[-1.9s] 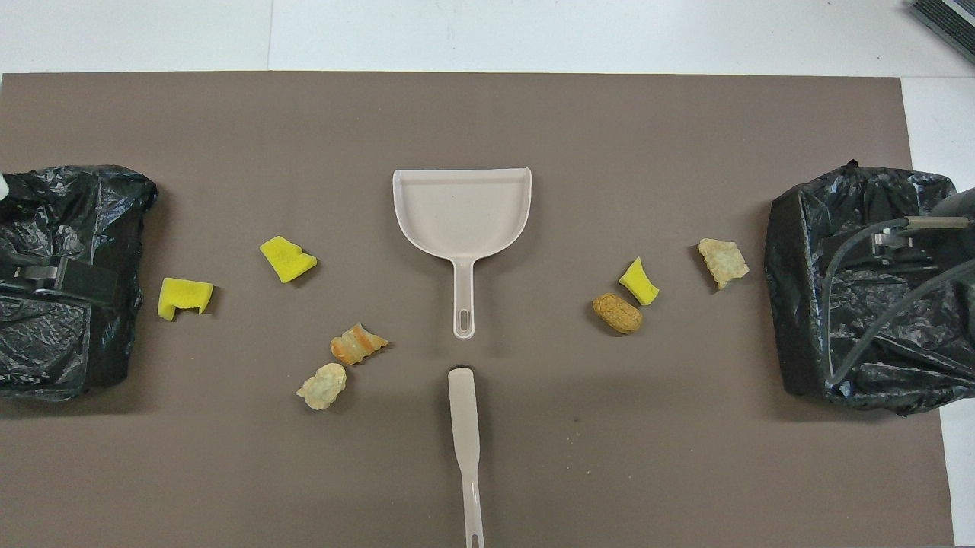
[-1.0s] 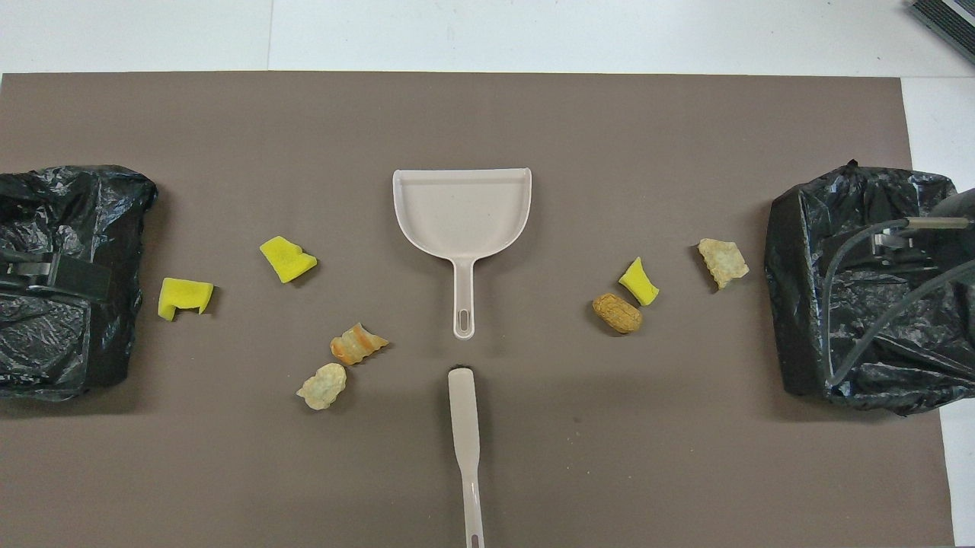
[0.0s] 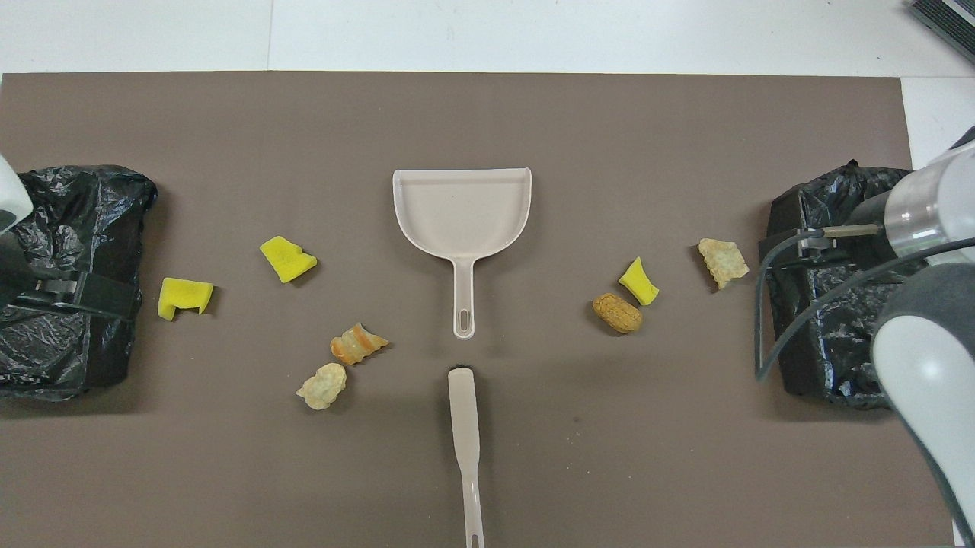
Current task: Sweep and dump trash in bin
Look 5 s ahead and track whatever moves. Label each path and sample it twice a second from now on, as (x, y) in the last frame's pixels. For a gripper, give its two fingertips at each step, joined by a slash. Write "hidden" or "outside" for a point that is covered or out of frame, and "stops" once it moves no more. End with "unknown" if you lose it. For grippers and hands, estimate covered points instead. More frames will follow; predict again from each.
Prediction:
beige dustpan: (462, 241) (462, 241) (462, 241) (462, 241) (462, 241) (462, 241) (462, 241) (462, 241) (462, 239) (467, 235) (504, 218)
robot's left gripper: (125, 308)/(35, 301) (198, 339)/(109, 334) (325, 379)/(245, 378) (387, 442)/(313, 442) (453, 488)/(386, 487) (482, 502)/(420, 503) (496, 509)/(435, 513) (494, 512)/(441, 517) (487, 514)/(452, 518) (478, 514)/(461, 516) (477, 514)/(460, 516)
robot's right gripper: (844, 261)/(766, 262) (755, 263)/(684, 272) (677, 260)/(614, 269) (584, 273)/(524, 275) (543, 283)/(484, 282) (511, 300)/(454, 298) (490, 305)/(439, 305) (479, 304)/(446, 304) (476, 303)/(455, 304) (482, 299)/(463, 300) (522, 282)/(502, 282)

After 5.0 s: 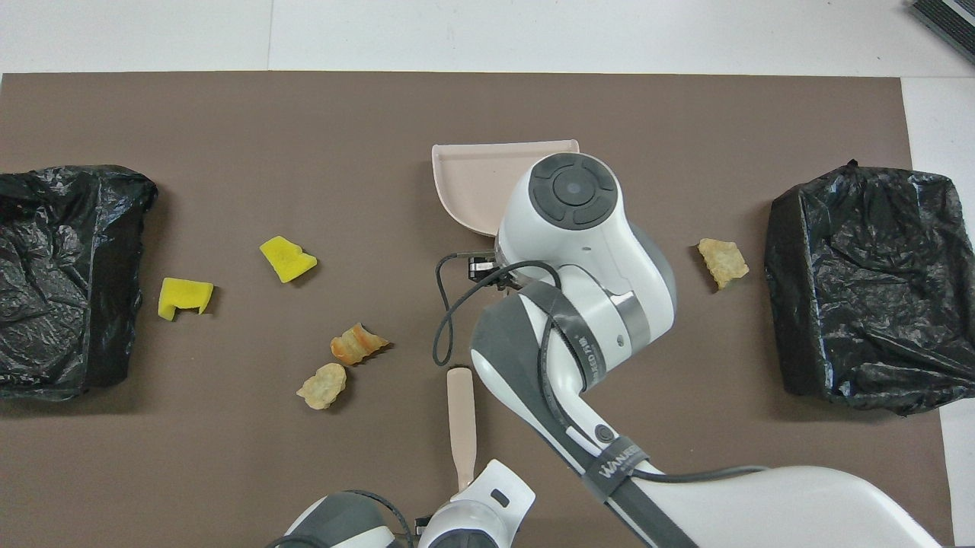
beige dustpan: (507, 216) (527, 212) (522, 250) (527, 289) (534, 331) (534, 346) (532, 349) (530, 349) stops
beige hand brush: (463, 460) (440, 451) (351, 378) (278, 341) (177, 313) (148, 306) (141, 311) (181, 318) (246, 323) (316, 350) (371, 371)
notched yellow sponge piece: (184, 297) (184, 297) (184, 297) (184, 297) (184, 297) (184, 297) (175, 302) (204, 303) (271, 308) (345, 336) (403, 358)
angular yellow sponge piece: (286, 259) (286, 259) (286, 259) (286, 259) (286, 259) (286, 259) (286, 259) (287, 259) (298, 263) (365, 297) (418, 321)
orange striped pastry piece: (358, 344) (358, 344) (358, 344) (358, 344) (358, 344) (358, 344) (358, 344) (358, 344) (360, 345) (391, 351) (426, 362)
robot's left gripper: (476, 515)/(460, 516) (453, 499)/(436, 501) (360, 420)/(342, 423) (272, 381)/(253, 385) (181, 360)/(161, 363) (150, 353)/(131, 355) (145, 359)/(126, 361) (188, 363)/(170, 364) (250, 370)/(233, 369) (308, 392)/(292, 390) (373, 423)/(358, 420)
robot's right gripper: (527, 281)/(507, 281) (584, 284)/(565, 293) (610, 293)/(600, 310) (629, 313)/(624, 333) (620, 331)/(618, 351) (613, 336)/(613, 356) (611, 335)/(612, 355) (610, 334)/(610, 353) (607, 333)/(607, 353) stops

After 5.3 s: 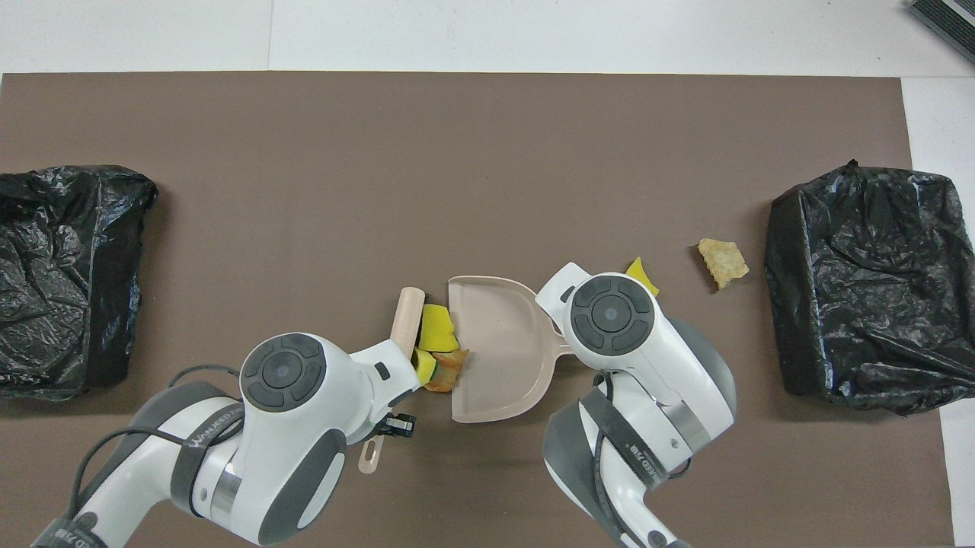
beige hand brush: (392, 379) (438, 385) (433, 384) (376, 394) (303, 418) (292, 446) (326, 420) (415, 398) (454, 396) (472, 398) (464, 406)
notched yellow sponge piece: (424, 365) (473, 371) (481, 372) (478, 373) (478, 373) (478, 373) (478, 373) (478, 373) (493, 373) (510, 370) (504, 365)
angular yellow sponge piece: (437, 329) (479, 330) (485, 330) (484, 330) (484, 330) (484, 330) (484, 330) (484, 330) (509, 325) (526, 319) (532, 309)
orange striped pastry piece: (446, 370) (491, 385) (497, 387) (497, 387) (497, 387) (497, 387) (497, 387) (497, 387) (507, 387) (516, 381) (520, 375)
pale oval pastry piece: hidden (321, 387) hidden hidden (321, 387) (324, 385) (351, 366) (441, 339) (480, 326) (496, 320) (494, 317)
robot's left gripper: (422, 431)/(406, 428) (453, 434)/(437, 433) (430, 432)/(413, 432) (361, 439)/(343, 442) (319, 467)/(301, 473) (308, 490)/(290, 497) (342, 458)/(325, 462) (428, 444)/(412, 444) (487, 437)/(471, 437) (480, 448)/(463, 448) (471, 457)/(454, 459)
robot's right gripper: (602, 332)/(603, 351) (601, 331)/(602, 351) (600, 331)/(601, 350) (601, 332)/(601, 351) (601, 332)/(601, 351) (601, 332)/(601, 351) (601, 332)/(601, 351) (601, 332)/(601, 351) (601, 331)/(602, 350) (605, 321)/(607, 340) (617, 306)/(619, 326)

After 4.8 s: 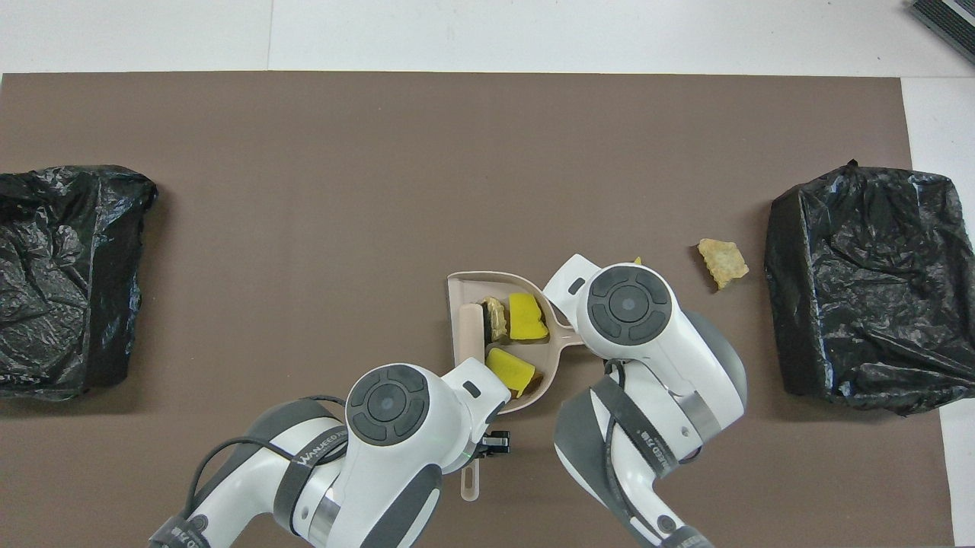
beige dustpan: (524, 342) (535, 324) (558, 320) (600, 309) (723, 280) (840, 285) (935, 288) (959, 296) (971, 275) hidden hidden
beige hand brush: (471, 400) (457, 411) (448, 456) (445, 463) stops
notched yellow sponge piece: (509, 370) (500, 361) (530, 354) (574, 343) (692, 316) (809, 321) (902, 323) (928, 333) (898, 309) (881, 301) (900, 300)
angular yellow sponge piece: (527, 317) (536, 302) (564, 292) (604, 277) (724, 253) (842, 258) (940, 259) (959, 267) (967, 249) (958, 258) (962, 260)
orange striped pastry piece: (516, 379) (524, 370) (554, 365) (598, 354) (710, 331) (827, 339) (922, 339) (946, 349) (932, 326) (871, 341) (856, 360)
pale oval pastry piece: (494, 320) (494, 314) (520, 306) (561, 292) (683, 264) (800, 269) (894, 270) (909, 282) (887, 262) (847, 254) (847, 254)
robot's left gripper: (472, 449)/(455, 450) (473, 469)/(456, 472) (467, 513)/(449, 516) (466, 524)/(449, 527) (461, 528)/(445, 530) (464, 525)/(437, 528) (468, 491)/(409, 497) (440, 390)/(379, 395) (359, 322)/(290, 326) (243, 306)/(160, 305) (186, 321)/(89, 316)
robot's right gripper: (613, 311)/(615, 331) (622, 305)/(624, 324) (647, 294)/(650, 313) (737, 263)/(743, 284) (842, 250)/(846, 272) (966, 269)/(970, 291) outside outside outside outside outside

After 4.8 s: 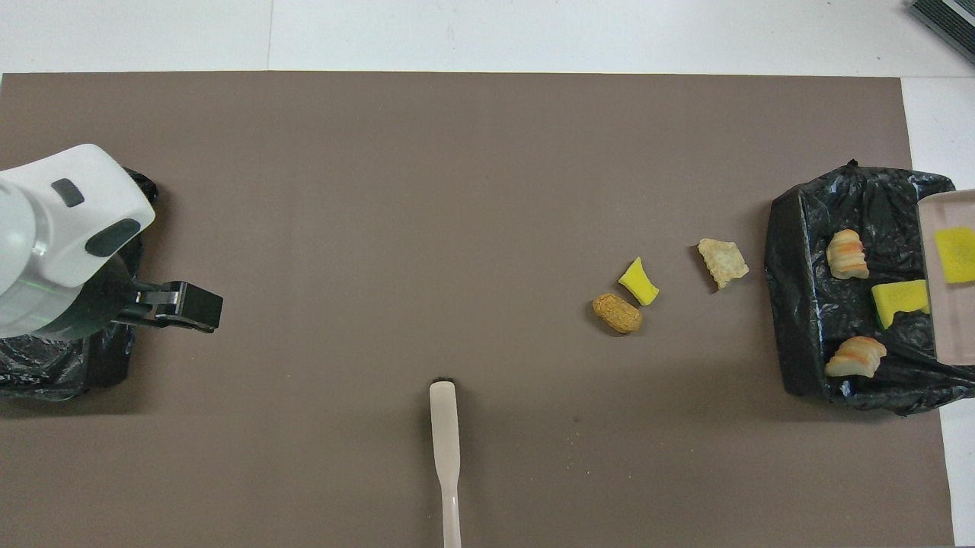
beige dustpan: hidden hidden hidden (972, 292) (929, 273) (895, 252) (789, 228) (667, 212) (555, 225) (487, 223) (463, 224)
angular yellow sponge piece: (960, 254) (967, 269) (912, 275) (907, 266) hidden hidden hidden hidden (911, 265) stops
robot's left gripper: (201, 321)/(105, 318) (170, 317)/(72, 314) (140, 308)/(41, 310) (101, 303)/(2, 307) (83, 296)/outside (77, 296)/outside (64, 292)/outside stops
robot's right gripper: outside outside outside outside outside outside (859, 295)/(836, 304) (705, 301)/(681, 304) (563, 304)/(542, 304) (489, 287)/(470, 287) (475, 283)/(442, 280)

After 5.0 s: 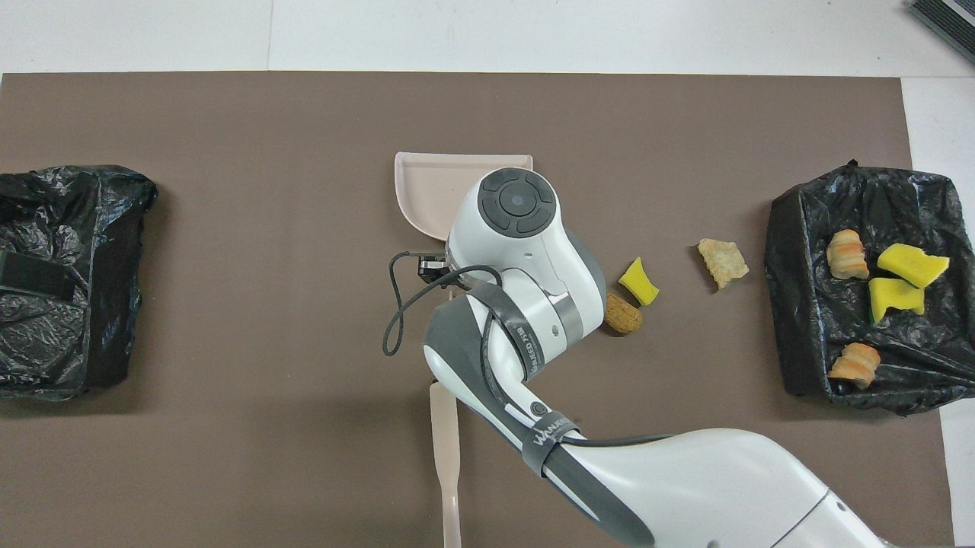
beige hand brush: (446, 469) (446, 469) (446, 469) (446, 469) (446, 469) (446, 469) (446, 469) (447, 469) (455, 471) (497, 466) (539, 443)
robot's left gripper: (60, 290)/outside (58, 286)/outside (67, 279)/outside (166, 268)/(75, 258) (293, 263)/(210, 252) (393, 256)/(320, 246) (468, 261)/(402, 260) (485, 274)/(425, 278) (483, 272)/(425, 276) (481, 269)/(425, 270) (475, 268)/(430, 269)
robot's right gripper: (474, 283)/(444, 281) (492, 287)/(431, 283) (517, 335)/(452, 334) (520, 424)/(456, 429) (492, 478)/(429, 484) (485, 510)/(425, 518) (482, 513)/(428, 519) (464, 514)/(436, 516) (460, 515)/(444, 515) (505, 509)/(489, 508) (544, 485)/(527, 483)

